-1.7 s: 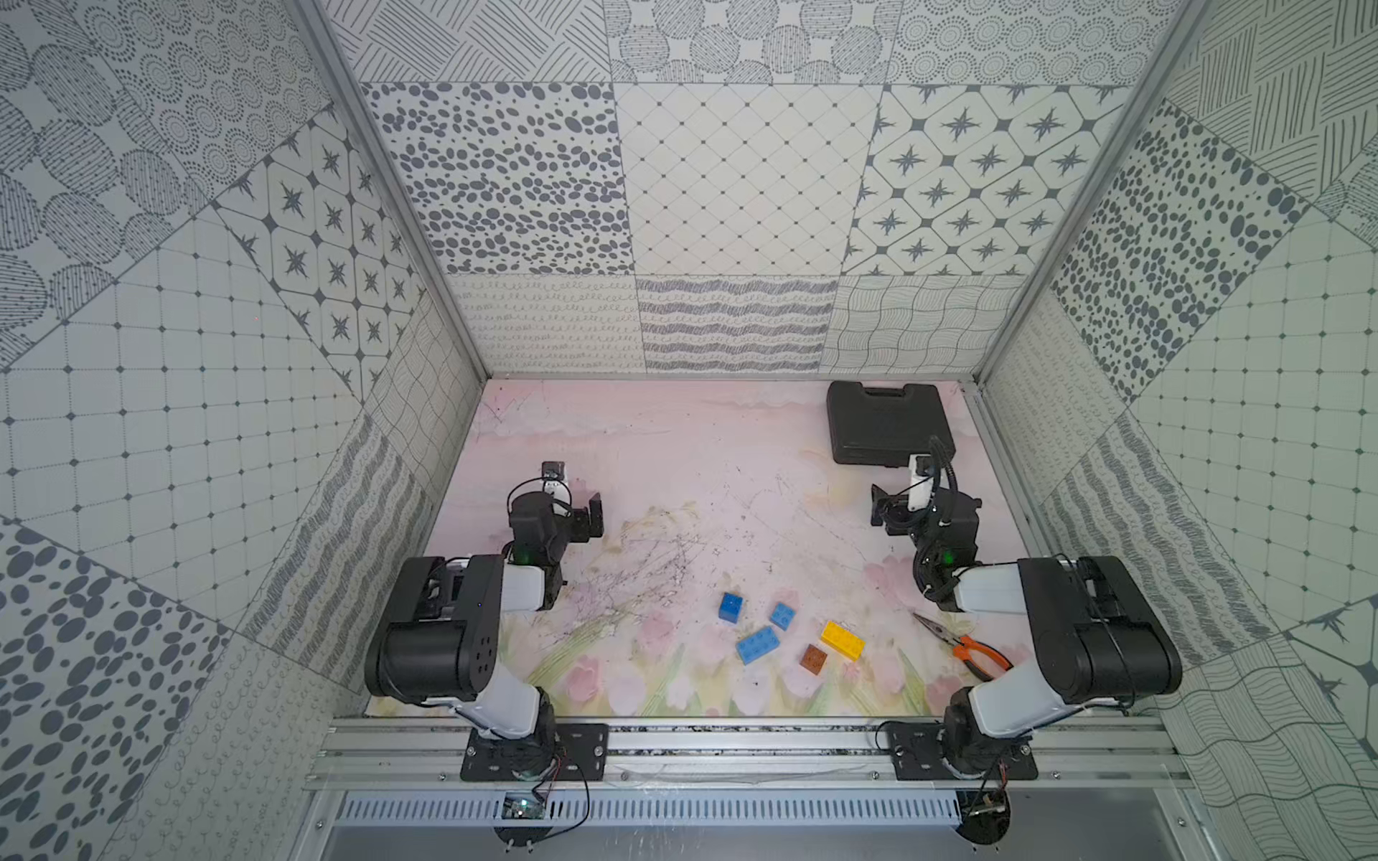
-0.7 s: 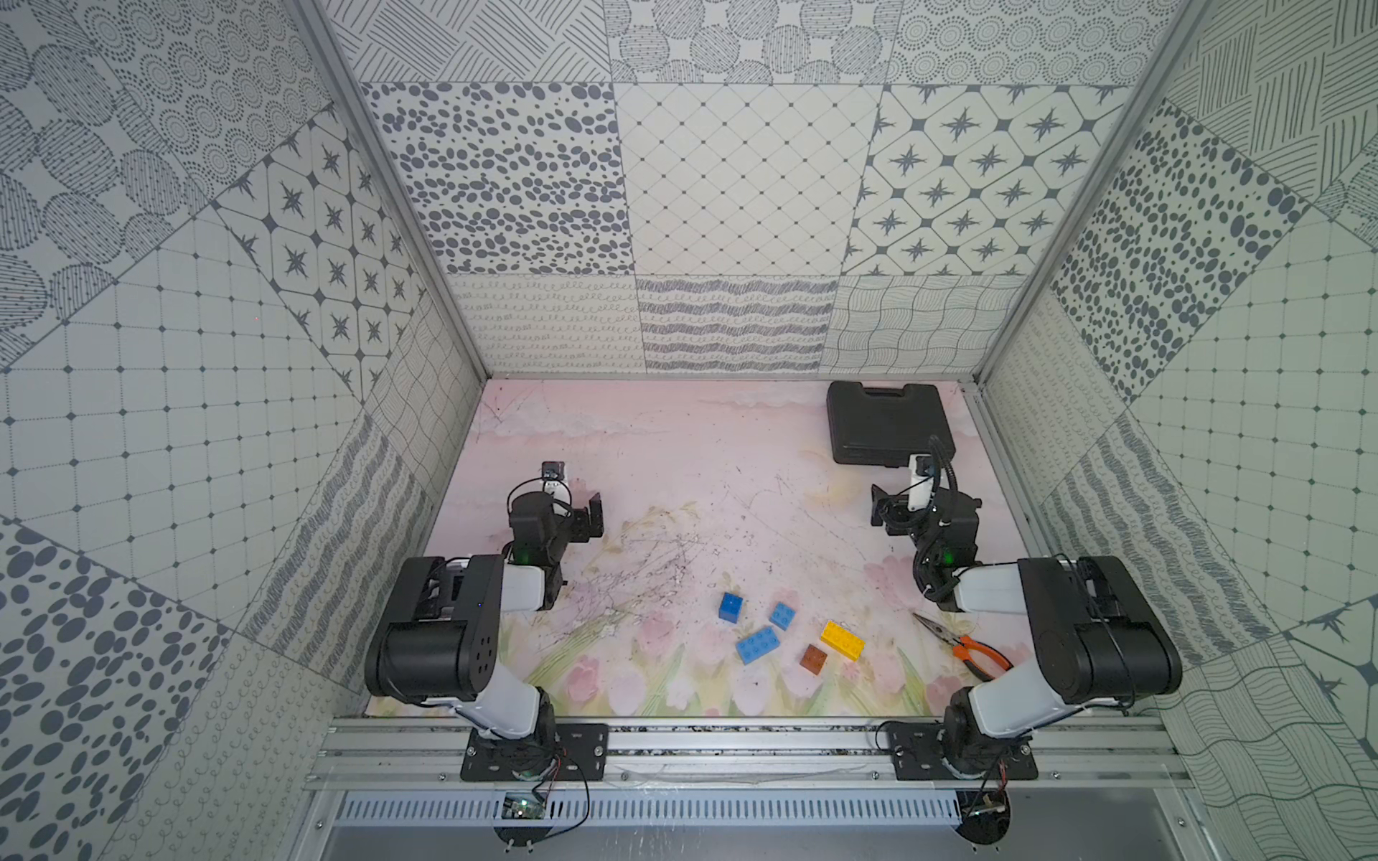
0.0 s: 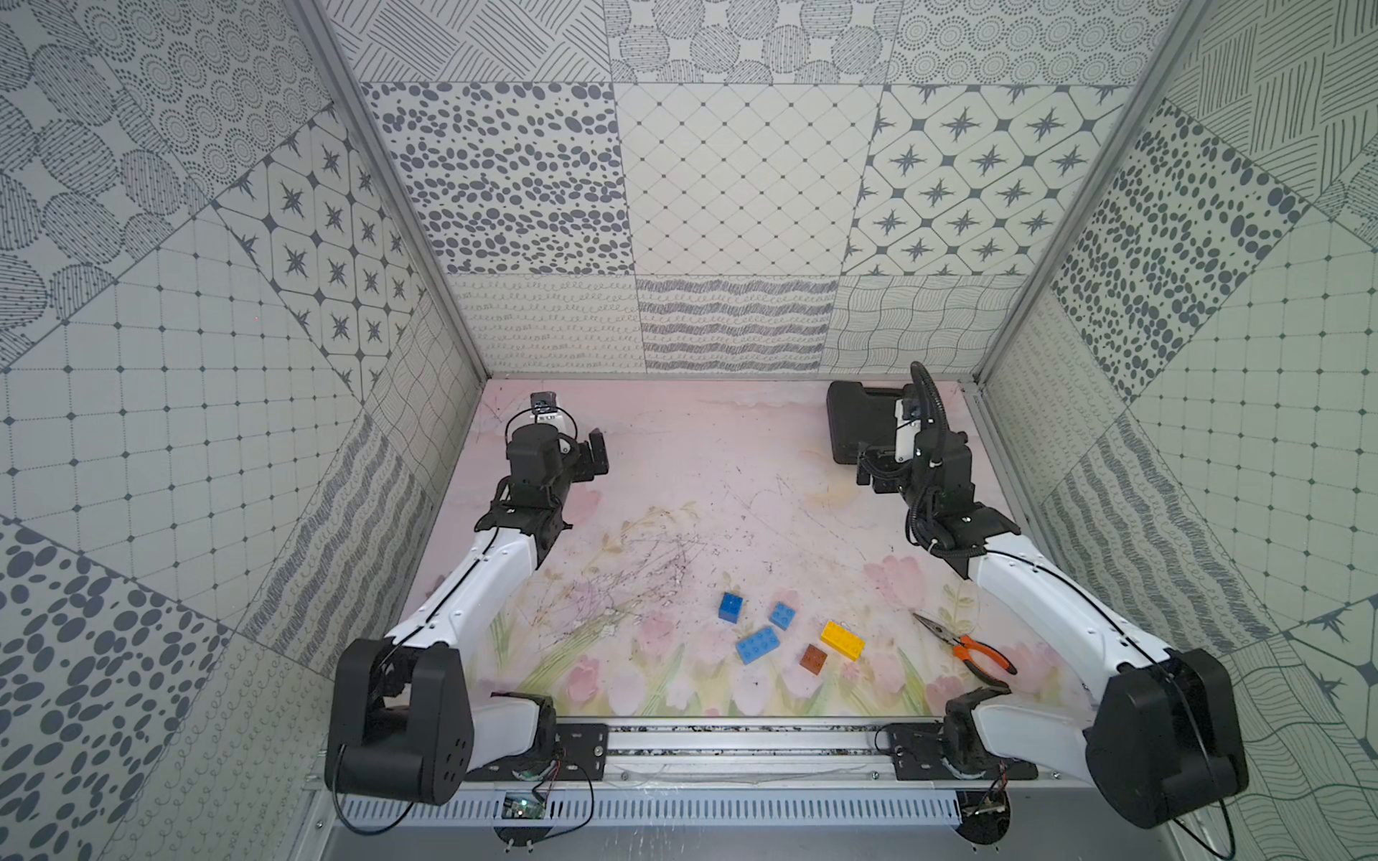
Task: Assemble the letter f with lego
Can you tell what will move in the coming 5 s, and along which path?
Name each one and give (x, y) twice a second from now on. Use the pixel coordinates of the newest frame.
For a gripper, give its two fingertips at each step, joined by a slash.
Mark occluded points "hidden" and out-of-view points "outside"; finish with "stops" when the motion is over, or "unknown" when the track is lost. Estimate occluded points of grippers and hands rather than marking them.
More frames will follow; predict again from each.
robot's left gripper: (544, 438)/(599, 433) (617, 480)/(670, 483) (632, 515)/(685, 518) (634, 521)/(686, 524) (635, 520)/(687, 523) (635, 525)/(686, 528) (633, 527)/(685, 529) (633, 537)/(685, 540) (655, 579)/(706, 593) (678, 590)/(722, 610) (651, 575)/(700, 585)
robot's right gripper: (862, 445)/(917, 442) (786, 522)/(832, 503) (775, 589)/(807, 574) (803, 623)/(837, 611) (831, 637)/(866, 630) (827, 641)/(860, 634) (833, 640)/(851, 636) (827, 641)/(849, 636) (830, 637)/(848, 634) (830, 633)/(847, 629) (803, 590)/(820, 584)

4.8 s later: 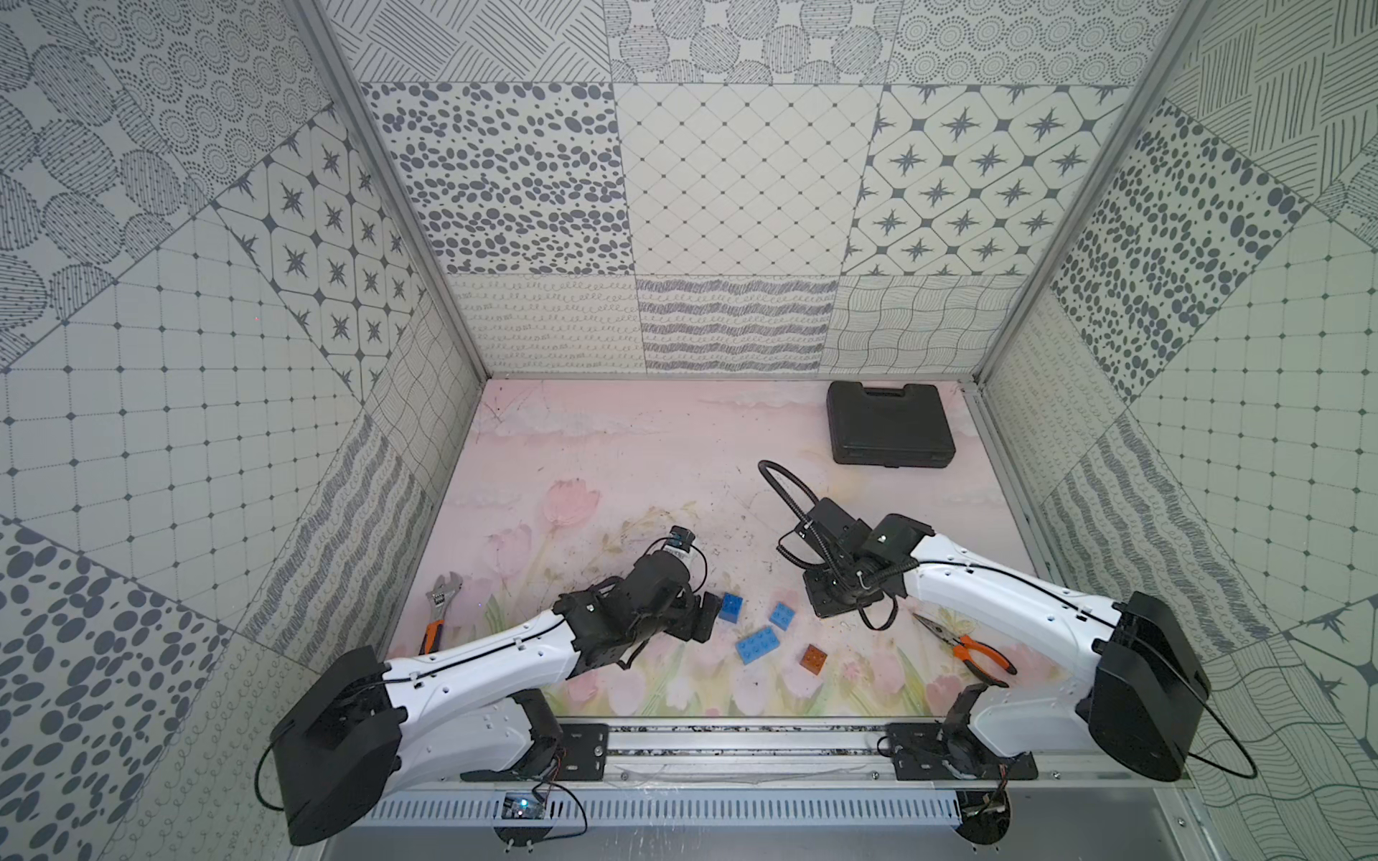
robot's left gripper: (673, 585)/(720, 603) (617, 568)/(669, 564) (588, 584)/(639, 568) (599, 593)/(647, 580) (615, 596)/(661, 594) stops
robot's right gripper: (815, 601)/(833, 597) (771, 588)/(785, 577) (735, 603)/(745, 588) (726, 608)/(735, 592) stops

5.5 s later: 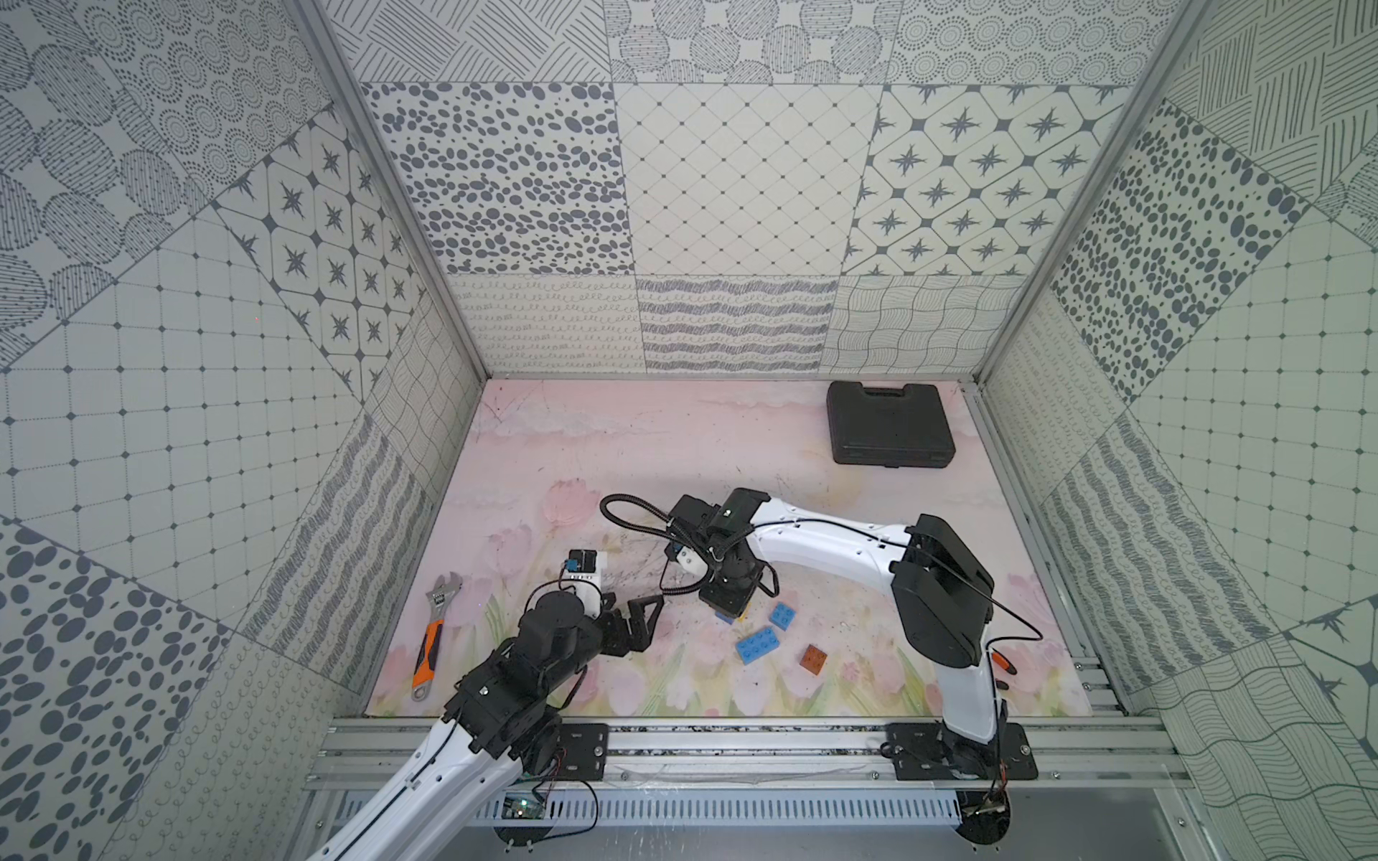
yellow lego brick: (730, 605) (728, 583) (749, 527) (758, 520) stops
dark blue square lego brick: (728, 609) (726, 588) (747, 532) (756, 526) (756, 525) (756, 525) (756, 525) (756, 525) (756, 525) hidden hidden
robot's left gripper: (615, 596)/(661, 599) (616, 598)/(662, 602) (632, 568)/(680, 576) (662, 518)/(710, 533) (671, 493)/(720, 510) (689, 512)/(736, 532) (686, 541)/(731, 565) (677, 544)/(722, 569) stops
robot's right gripper: (726, 613)/(735, 598) (725, 588)/(735, 574) (743, 531)/(755, 521) (754, 523)/(766, 513) (750, 525)/(771, 510) (778, 526)/(804, 512) (779, 612)/(805, 597) (770, 620)/(792, 607) stops

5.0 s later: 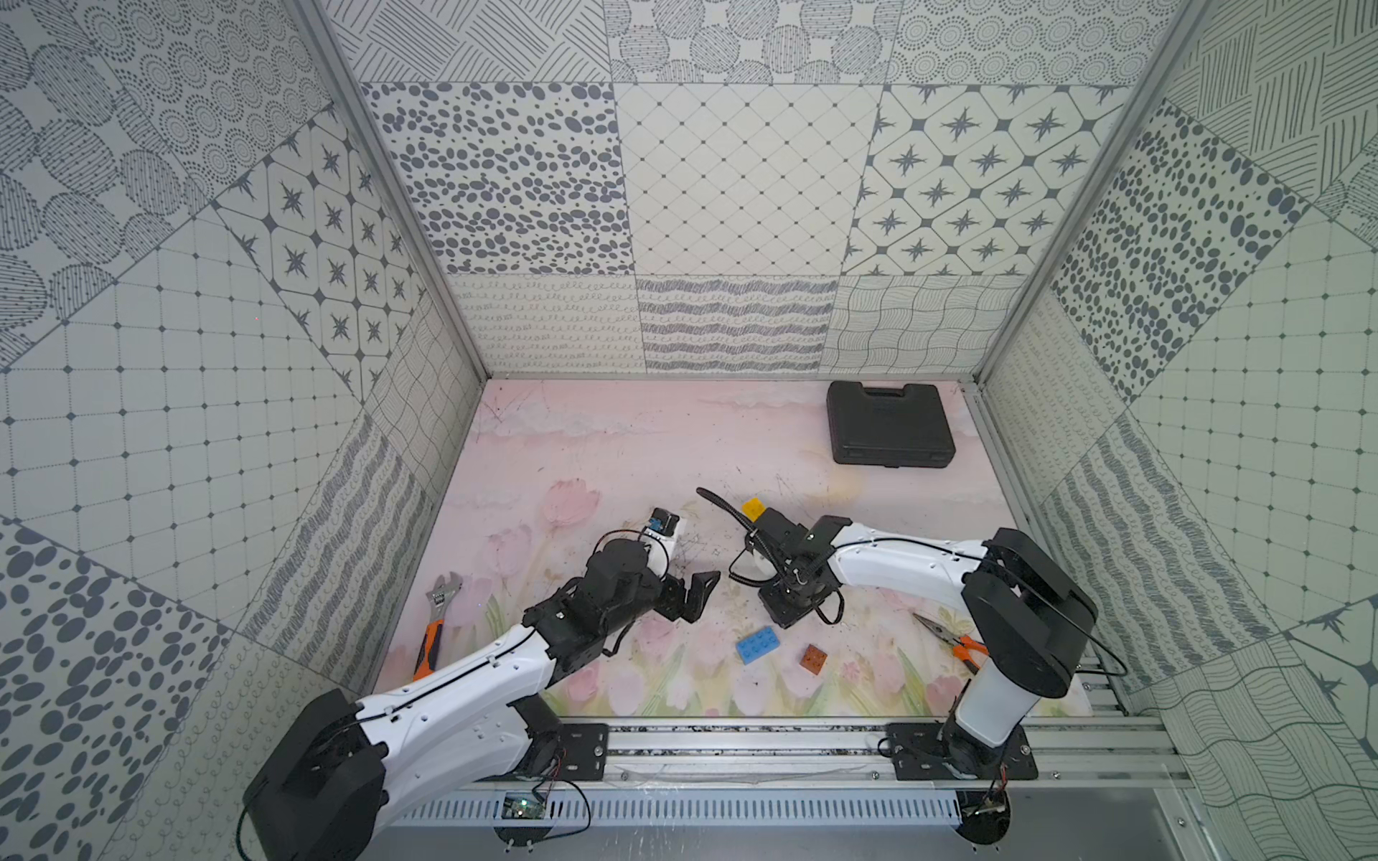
robot's right gripper: (773, 619)/(788, 609) (767, 581)/(781, 571) (761, 514)/(774, 504) (756, 507)/(768, 496) (756, 512)/(768, 501) (755, 515)/(767, 504) (753, 517)/(765, 507) (752, 519)/(764, 509) (752, 517)/(766, 506) (745, 508)/(767, 493) (783, 538)/(809, 520)

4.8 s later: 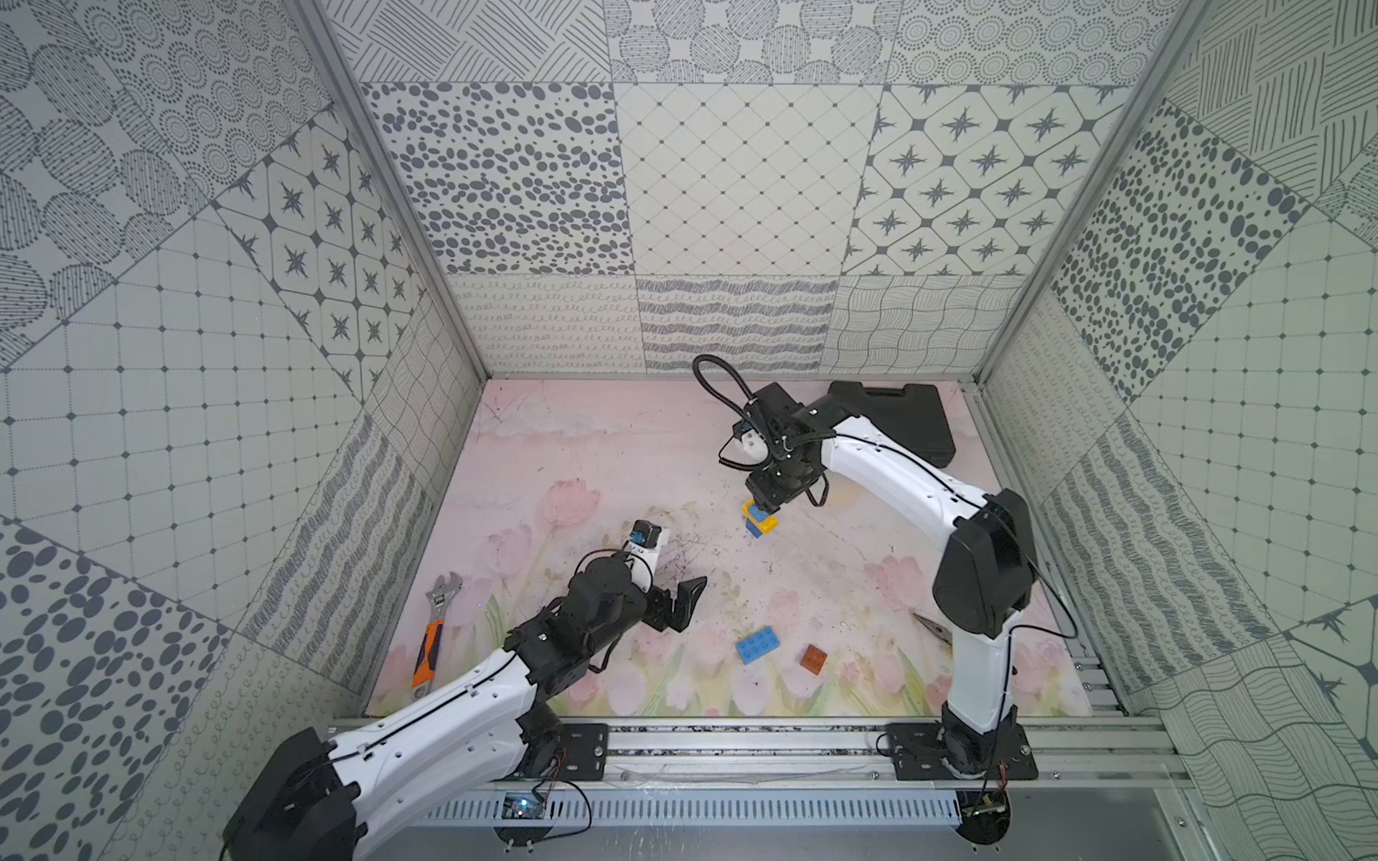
robot's right gripper: (759, 506)/(782, 490) (789, 627)/(817, 605) (790, 661)/(819, 642) (789, 660)/(816, 643) (800, 669)/(827, 654) (804, 666)/(823, 655) (801, 666)/(822, 654) (799, 662)/(817, 651) (778, 572)/(794, 565) (756, 505)/(769, 496) (757, 509)/(769, 499)

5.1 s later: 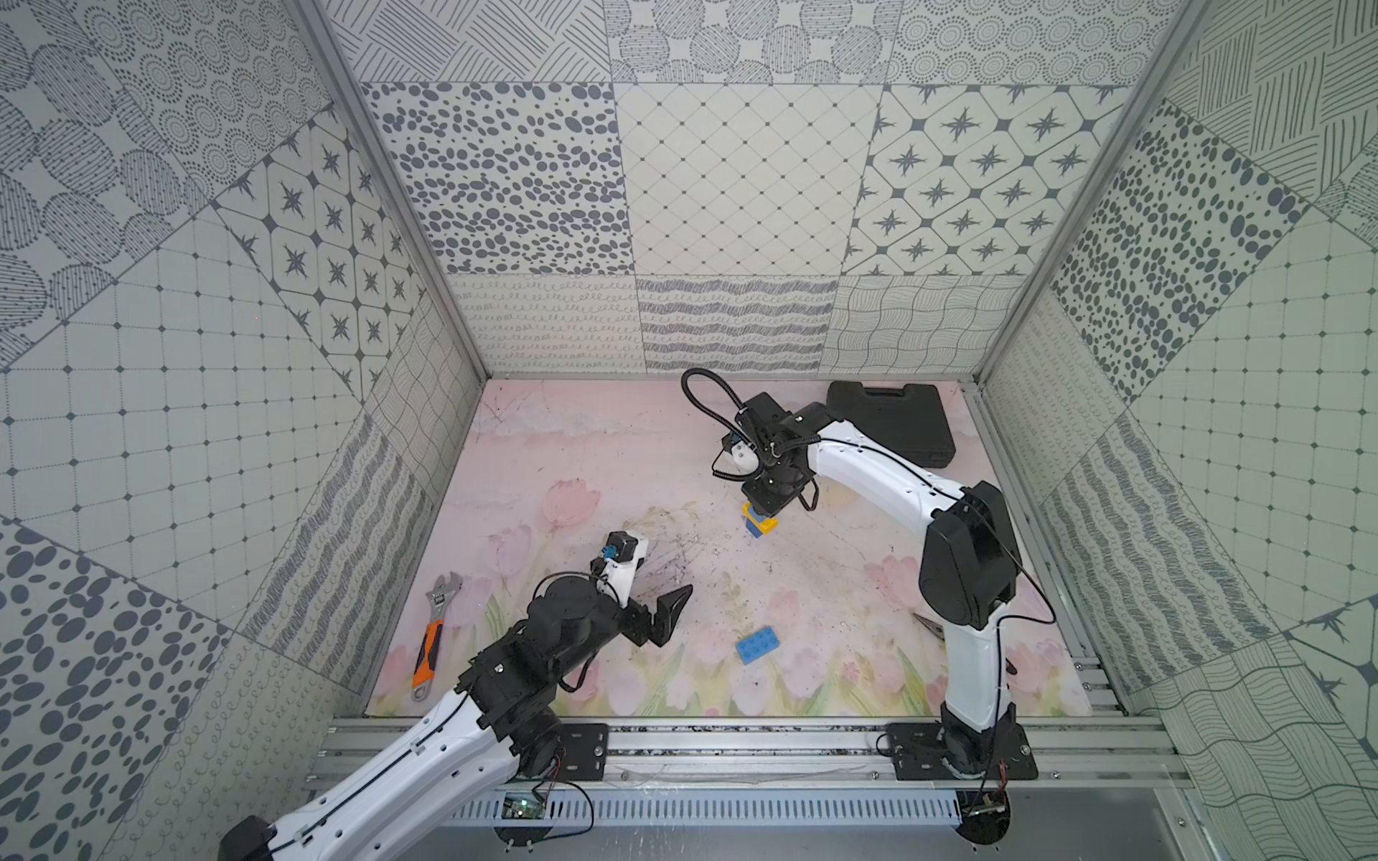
robot's right gripper: (758, 511)/(770, 501) (757, 509)/(769, 499) (757, 510)/(768, 499) (757, 511)/(769, 500) (755, 513)/(767, 503) (754, 515)/(767, 504) (758, 527)/(770, 516) (750, 529)/(769, 512) (752, 499)/(776, 479) (765, 552)/(792, 526) (758, 650)/(783, 618)

